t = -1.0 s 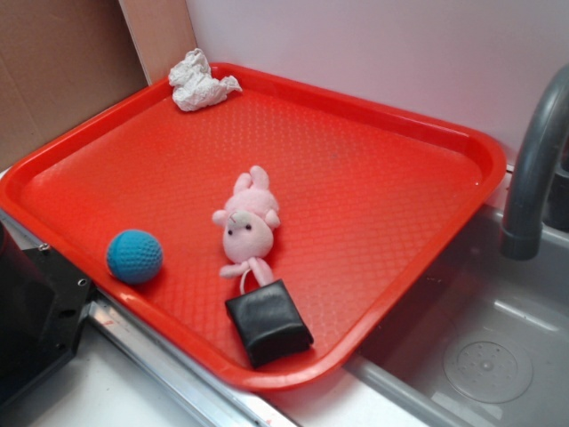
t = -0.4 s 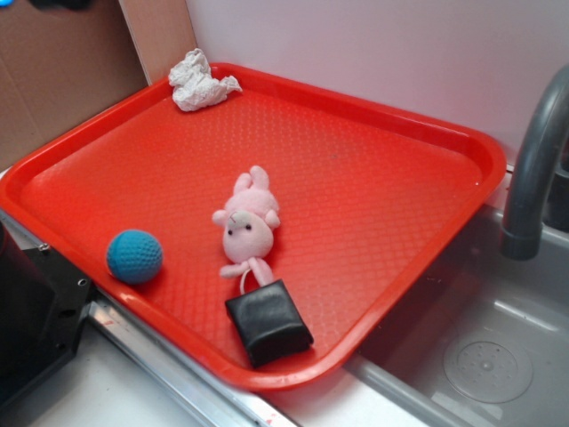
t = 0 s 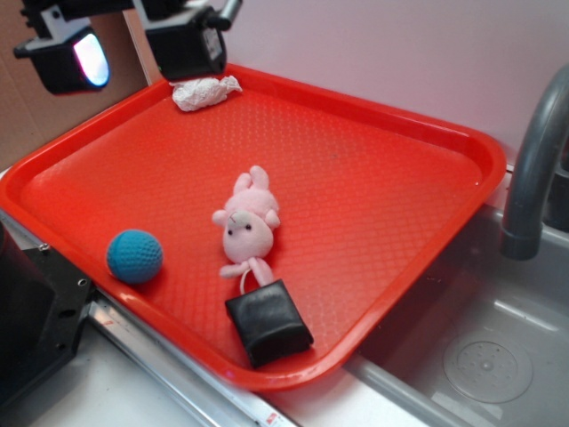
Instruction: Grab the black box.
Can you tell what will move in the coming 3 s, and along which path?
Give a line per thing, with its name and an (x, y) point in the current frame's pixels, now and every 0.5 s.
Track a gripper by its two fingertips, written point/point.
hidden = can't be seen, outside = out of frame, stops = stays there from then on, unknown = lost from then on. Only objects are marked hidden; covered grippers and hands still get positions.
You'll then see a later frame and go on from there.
black box: (269, 323) (269, 323) (269, 323) (269, 323) (273, 322) (260, 281) (247, 239)
pink plush bunny: (248, 226) (248, 226) (248, 226) (248, 226) (248, 226) (251, 217) (255, 207)
robot gripper: (94, 88)/(167, 77) (136, 134)/(209, 127) (201, 208)/(276, 205) (203, 278)/(280, 277) (222, 324)/(301, 322) (216, 283)/(289, 290) (210, 242)/(277, 258)

